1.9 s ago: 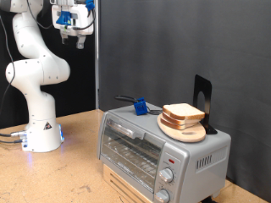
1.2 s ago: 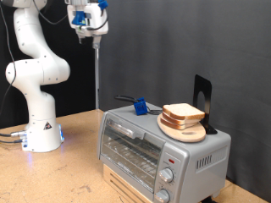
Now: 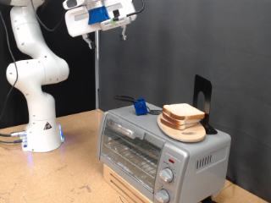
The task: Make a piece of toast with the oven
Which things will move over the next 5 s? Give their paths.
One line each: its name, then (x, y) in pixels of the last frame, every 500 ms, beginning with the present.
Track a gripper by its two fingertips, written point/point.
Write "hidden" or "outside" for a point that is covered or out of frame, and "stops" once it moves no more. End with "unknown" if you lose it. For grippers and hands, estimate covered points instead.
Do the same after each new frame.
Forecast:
gripper: (97, 47)/(119, 41) (101, 56)/(121, 46) (106, 54)/(122, 40) (102, 59)/(119, 45) (93, 70)/(113, 58) (90, 80)/(110, 69) (88, 85)/(108, 74) (88, 106)/(108, 97) (90, 120)/(110, 111) (91, 126)/(110, 118) (91, 131)/(110, 123)

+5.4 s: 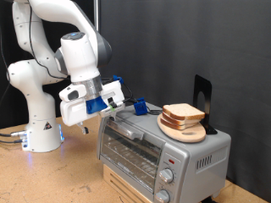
glass oven door with handle: (130, 153) (125, 155) (119, 160) (118, 162) (116, 164) (115, 165) (115, 165) (112, 170) (104, 181) (101, 188) (101, 188)
gripper: (90, 132)/(110, 124) (78, 134)/(99, 127) (63, 144)/(86, 139) (57, 149)/(80, 144) (58, 153)/(80, 147) (55, 154)/(77, 148) (54, 153)/(77, 148) (51, 156)/(74, 150) (30, 160)/(54, 154) (19, 163)/(44, 157) (14, 162)/(39, 156)

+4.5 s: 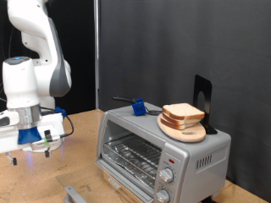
gripper: (19, 163)/(44, 157) (14, 162)/(39, 156) (29, 148)/(52, 141) (46, 124)/(68, 116) (50, 119)/(72, 109) (74, 99)/(92, 86) (97, 80)/(108, 70) (109, 70)/(117, 59) (128, 60)/(131, 55) (131, 62)/(134, 58) (131, 69)/(132, 65)

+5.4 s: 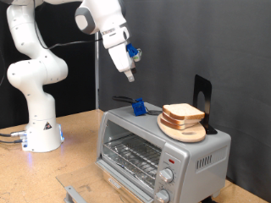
spatula with blue grip block: (141, 107) (141, 107) (141, 107) (141, 107) (141, 107) (142, 106) (142, 106) (142, 105) (142, 96) (138, 89) (131, 87)
gripper: (132, 79)/(134, 74) (136, 88)/(137, 83) (136, 96)/(138, 91) (138, 105)/(139, 99) (140, 108)/(141, 102) (140, 110)/(141, 104) (140, 109)/(141, 104) (141, 108)/(141, 105) (141, 101)/(141, 97) (138, 92)/(138, 88) (130, 90)/(131, 85)

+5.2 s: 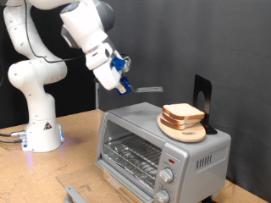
spatula with blue grip block: (128, 86) (115, 90) (105, 93) (112, 97) (118, 102) (123, 104) (125, 104) (127, 103) (128, 102) (130, 104) (133, 104)
gripper: (124, 90)/(125, 86) (110, 94)/(113, 89) (100, 97)/(103, 93) (103, 100)/(106, 96) (112, 106)/(116, 102) (117, 109)/(121, 104) (120, 108)/(123, 103) (120, 108)/(124, 103) (122, 106)/(126, 102) (125, 109)/(128, 104) (127, 109)/(130, 104)

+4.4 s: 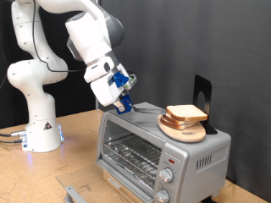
spatula with blue grip block: (130, 104) (132, 104) (135, 106) (139, 107) (145, 105) (150, 104) (152, 106) (154, 107) (156, 108) (159, 110) (162, 111)
slice of white bread: (187, 113) (187, 113) (186, 113) (186, 113) (187, 113) (188, 113) (188, 114) (188, 113) (189, 114) (191, 116) (195, 117)
gripper: (124, 108)/(127, 104) (127, 109)/(130, 105) (129, 109)/(132, 105) (134, 111)/(137, 107) (140, 109)/(143, 105) (145, 108)/(148, 104) (148, 110)/(150, 106) (149, 111)/(152, 106) (152, 112)/(155, 107) (154, 114)/(157, 110) (159, 116)/(162, 112)

